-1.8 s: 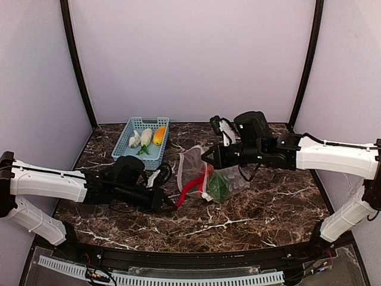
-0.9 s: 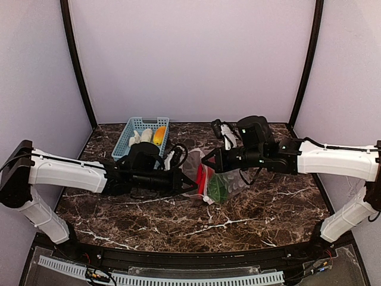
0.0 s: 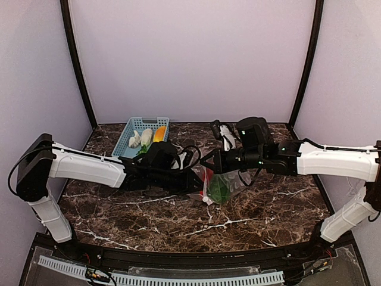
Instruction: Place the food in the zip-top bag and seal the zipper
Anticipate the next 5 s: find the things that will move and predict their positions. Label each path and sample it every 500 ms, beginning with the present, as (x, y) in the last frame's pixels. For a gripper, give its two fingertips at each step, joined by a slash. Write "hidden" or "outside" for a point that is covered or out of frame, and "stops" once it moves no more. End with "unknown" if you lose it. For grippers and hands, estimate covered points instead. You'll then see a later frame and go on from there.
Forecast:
white garlic bulb: (135, 140) hidden hidden (135, 140) (135, 140) (135, 140) (134, 139) (133, 137) (136, 134) (135, 126) (154, 151)
left gripper: (204, 188)/(204, 185) (196, 181)/(196, 178) (177, 169)/(177, 166) (153, 155)/(154, 152) (140, 145)/(144, 141) (135, 142)/(140, 137) (136, 142)/(141, 137) (134, 140)/(139, 135) (135, 136)/(138, 131) (132, 131)/(132, 127) (150, 155)/(150, 151)
right gripper: (199, 163)/(199, 161) (201, 162)/(201, 160) (203, 160)/(203, 159) (205, 159)/(205, 157) (207, 158)/(207, 156) (207, 157)/(207, 155) stops

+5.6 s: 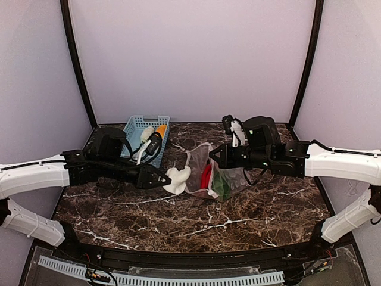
red chili pepper: (207, 176) (207, 177) (203, 180) (200, 182) (200, 183) (199, 183) (199, 183) (199, 182) (199, 178) (203, 175) (205, 175)
white garlic bulb: (177, 180) (190, 176) (196, 174) (199, 170) (204, 172) (203, 177) (204, 177) (205, 175) (205, 172) (205, 176) (205, 178)
green leafy vegetable: (220, 185) (220, 185) (218, 188) (215, 189) (214, 190) (214, 190) (215, 190) (215, 188) (215, 186) (221, 186) (223, 187)
left gripper: (170, 182)/(170, 179) (184, 178)/(184, 175) (191, 177)/(191, 173) (197, 172)/(197, 169) (202, 173)/(202, 170) (198, 167)/(198, 164) (180, 171)/(180, 167) (182, 173)/(182, 170) (184, 173)/(184, 170) (185, 173)/(185, 170) (161, 147)/(161, 144)
right gripper: (209, 155)/(209, 154) (208, 156)/(208, 154) (204, 157)/(204, 155) (201, 158)/(201, 156) (201, 159)/(201, 157) (202, 159)/(202, 157) (202, 158)/(202, 157) (204, 158)/(204, 156) (208, 156)/(208, 154) (213, 155)/(213, 153) (213, 156)/(213, 154)

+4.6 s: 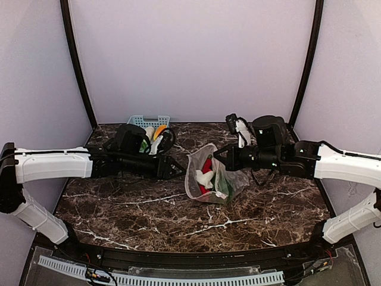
white radish with green leaves: (147, 137) (147, 137) (147, 137) (147, 137) (147, 136) (146, 135) (144, 134) (141, 123) (165, 135) (175, 148) (186, 157)
left gripper: (186, 174)/(186, 170) (153, 138)/(153, 134) (148, 141)/(149, 136) (147, 147)/(149, 142) (145, 148)/(149, 145) (142, 135)/(144, 132) (139, 122)/(140, 119) (138, 112)/(138, 111) (158, 117)/(158, 114) (171, 125)/(171, 122) (181, 134)/(181, 131)
right gripper: (213, 155)/(213, 153) (213, 156)/(213, 154) (213, 156)/(213, 154) (214, 155)/(214, 153) (213, 156)/(213, 154) (212, 156)/(212, 155) (210, 157)/(210, 155) (210, 153)/(210, 151) (210, 149)/(210, 147) (209, 149)/(209, 148) (206, 150)/(206, 148)

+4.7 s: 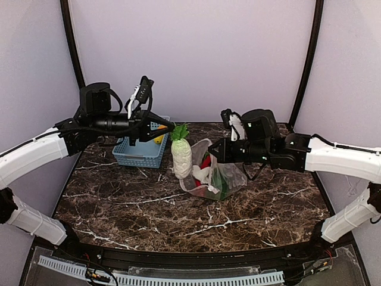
clear zip-top bag: (211, 172) (209, 174) (210, 175) (209, 176) (209, 175) (211, 175) (211, 172) (212, 164) (212, 161) (209, 163) (210, 165)
white radish with green leaves: (181, 154) (191, 160) (200, 171) (203, 178) (203, 177) (206, 176) (207, 173) (210, 165) (212, 166) (210, 167) (211, 169)
green leafy vegetable: (220, 184) (218, 185) (218, 187) (216, 188) (215, 188) (220, 188) (219, 188) (216, 188) (214, 189) (210, 191) (210, 192)
left gripper: (174, 128)/(174, 125) (188, 139)/(188, 136) (196, 150)/(196, 148) (201, 159)/(201, 156) (197, 162)/(197, 158) (186, 171)/(186, 167) (188, 183)/(188, 180) (197, 162)/(197, 159) (197, 156)/(197, 153) (196, 160)/(196, 157) (196, 160)/(196, 157)
right gripper: (208, 150)/(208, 148) (205, 150)/(205, 149) (205, 150)/(205, 148) (206, 149)/(206, 148) (208, 149)/(208, 148) (211, 147)/(211, 145) (212, 146)/(212, 144) (221, 138)/(221, 136) (229, 133)/(229, 131) (226, 127)/(227, 125) (211, 147)/(213, 143)

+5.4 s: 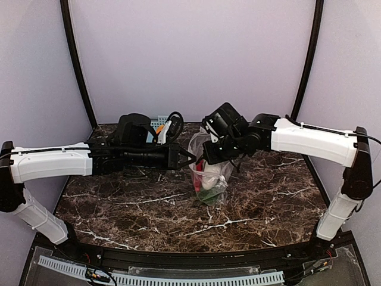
clear zip-top bag: (211, 167) (210, 170) (211, 166) (209, 164) (208, 161) (210, 157) (214, 167) stops
red chili pepper: (198, 177) (197, 178) (198, 175) (197, 173) (197, 171) (195, 171) (202, 184) stops
green leafy vegetable: (210, 192) (207, 193) (208, 193) (206, 191) (204, 189) (206, 183) (217, 192) (222, 193) stops
left gripper: (196, 160)/(196, 157) (196, 160)/(196, 157) (197, 160)/(197, 158) (196, 155)/(196, 152) (194, 149)/(194, 147) (195, 135)/(195, 133) (191, 147)/(191, 144) (176, 140)/(175, 136) (157, 137)/(155, 132) (161, 139)/(160, 131) (162, 140)/(161, 133)
right gripper: (199, 163)/(202, 159) (204, 171)/(207, 167) (215, 144)/(215, 141) (219, 145)/(219, 142) (223, 146)/(223, 143) (224, 131)/(224, 129) (222, 140)/(222, 139) (220, 142)/(220, 140) (219, 142)/(219, 141) stops

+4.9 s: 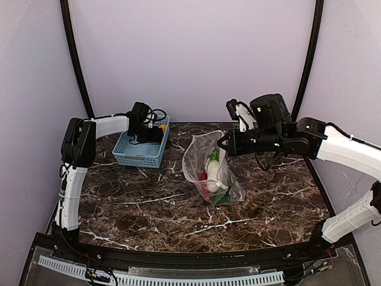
clear zip-top bag: (213, 169) (213, 169) (213, 169) (212, 169) (211, 169) (212, 170) (211, 173) (208, 176) (206, 178) stops
red chili pepper: (205, 184) (205, 184) (205, 184) (204, 184) (204, 184) (204, 184) (201, 187) (198, 189) (195, 190) (194, 190) (193, 192)
white radish with green leaves: (213, 172) (213, 172) (213, 172) (213, 172) (212, 172) (211, 173) (209, 176) (206, 180) (204, 182) stops
yellow-orange mango: (161, 133) (161, 131) (150, 117) (149, 124) (152, 140) (177, 161) (189, 168) (193, 166) (196, 165) (196, 170) (193, 175)
green leafy vegetable: (221, 194) (221, 194) (221, 194) (220, 193) (220, 193) (219, 193) (217, 195) (215, 198) stops
left gripper: (162, 140)/(161, 132) (161, 140)/(161, 133) (151, 129)/(151, 124) (149, 139)/(149, 135) (150, 158)/(150, 154) (171, 178)/(171, 173) (183, 183)/(182, 177) (190, 179)/(188, 173) (195, 176)/(192, 170) (197, 176)/(194, 169) (199, 173)/(194, 164)
right gripper: (217, 144)/(217, 142) (217, 144)/(217, 142) (217, 144)/(217, 142) (216, 144)/(216, 142) (215, 144)/(215, 142) (214, 144)/(214, 142) (209, 148)/(209, 146) (205, 152)/(205, 150) (202, 155)/(202, 153) stops

